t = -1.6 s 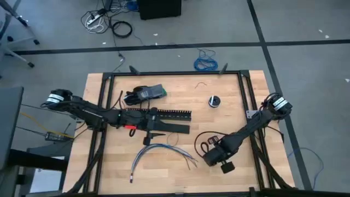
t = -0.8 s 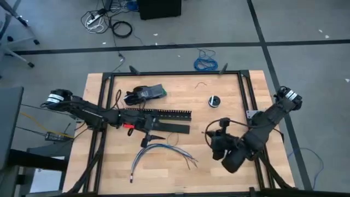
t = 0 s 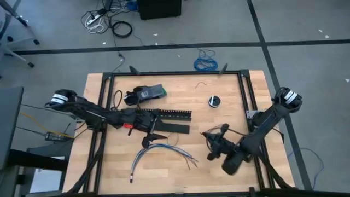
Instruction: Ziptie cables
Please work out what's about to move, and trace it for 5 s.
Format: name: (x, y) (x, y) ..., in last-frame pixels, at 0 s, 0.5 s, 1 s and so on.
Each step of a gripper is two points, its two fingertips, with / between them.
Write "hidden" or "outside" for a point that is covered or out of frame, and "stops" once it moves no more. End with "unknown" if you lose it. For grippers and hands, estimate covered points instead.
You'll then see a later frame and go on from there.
black zip tie: (211, 129) (193, 130) (176, 131) (176, 130) (175, 128) (175, 126) (175, 126) (173, 126) (171, 127) stops
left gripper: (168, 138)/(171, 123) (169, 138)/(172, 123) (170, 137)/(173, 124) (172, 134)/(174, 122) (174, 131)/(176, 120) (176, 128)/(177, 120) (176, 125)/(176, 123) (174, 123)/(174, 122) (172, 119)/(172, 117) (170, 114)/(170, 112) (168, 110)/(168, 108)
right gripper: (201, 134)/(202, 132) (188, 132)/(189, 131) (176, 130)/(176, 129) (175, 130)/(175, 128) (175, 129)/(175, 127) (174, 129)/(174, 127) (174, 129)/(174, 127) (173, 130)/(173, 128) (172, 132)/(172, 130) (172, 134)/(172, 132) (171, 135)/(171, 134)

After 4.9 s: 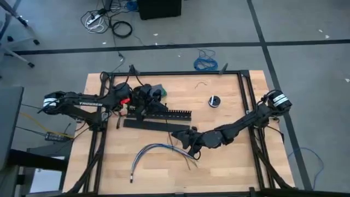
left gripper: (168, 110)/(168, 108) (169, 108)/(169, 106) (170, 106)/(170, 105) (170, 106)/(170, 105) (170, 107)/(170, 105) (170, 105)/(170, 103) (170, 102)/(170, 101) (171, 102)/(171, 100) (171, 102)/(171, 100) (171, 106)/(171, 104) (171, 113)/(171, 111)
right gripper: (171, 135)/(171, 134) (171, 137)/(171, 135) (171, 138)/(171, 136) (171, 138)/(171, 137) (171, 139)/(171, 137) (171, 141)/(171, 139) (172, 142)/(172, 141) (173, 142)/(173, 141) (172, 142)/(172, 140) stops

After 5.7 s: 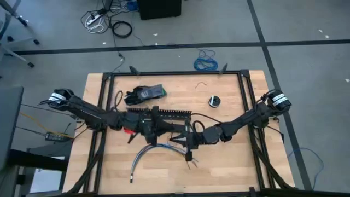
black zip tie: (172, 131) (171, 128) (170, 126) stops
left gripper: (174, 129)/(174, 127) (172, 126)/(172, 124) (172, 124)/(172, 122) (173, 123)/(173, 121) (174, 122)/(174, 120) stops
right gripper: (169, 140)/(169, 139) (171, 137)/(171, 135) (172, 134)/(172, 133) (172, 133)/(172, 132) stops

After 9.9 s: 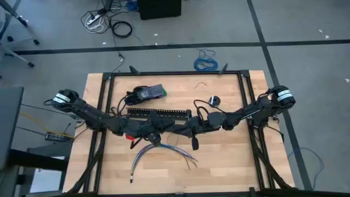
black zip tie: (171, 125) (170, 125) (170, 124) (170, 123) (169, 123) (169, 123) (169, 123) (169, 122) (169, 122) (173, 119) (176, 118)
right gripper: (172, 133)/(172, 131) (172, 132)/(172, 130) (171, 130)/(171, 128) (171, 128)/(171, 127) (171, 127)/(171, 125) (171, 128)/(170, 125) (173, 133)/(170, 122) (175, 133)/(172, 120) stops

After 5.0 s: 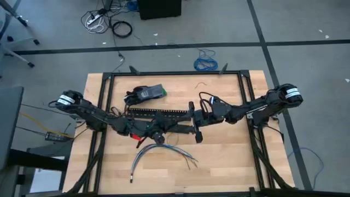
black zip tie: (176, 118) (176, 118) (176, 119) (177, 121) (177, 126) (177, 137) (177, 143) (177, 145) (178, 147) (181, 149) (177, 156)
blue and white cable bundle: (160, 154) (160, 154) (160, 154) (160, 154) (160, 154) (160, 154) (160, 154) (160, 154) (162, 151) (167, 146) (178, 138)
left gripper: (178, 123)/(178, 121) (178, 125)/(176, 118) (176, 127)/(173, 119) (174, 129)/(170, 120) (166, 135)/(161, 126) (147, 148)/(142, 141) (140, 157)/(134, 151) (143, 158)/(137, 153) (145, 153)/(143, 150) (151, 144)/(150, 142) (171, 132)/(170, 130)
right gripper: (177, 130)/(173, 119) (176, 127)/(174, 124) (176, 127)/(175, 125) (177, 127)/(177, 125) (178, 132)/(177, 130) (177, 143)/(177, 142) (177, 150)/(177, 149) (178, 152)/(177, 151) (180, 154)/(179, 152) (184, 156)/(183, 155) (181, 163)/(180, 161)

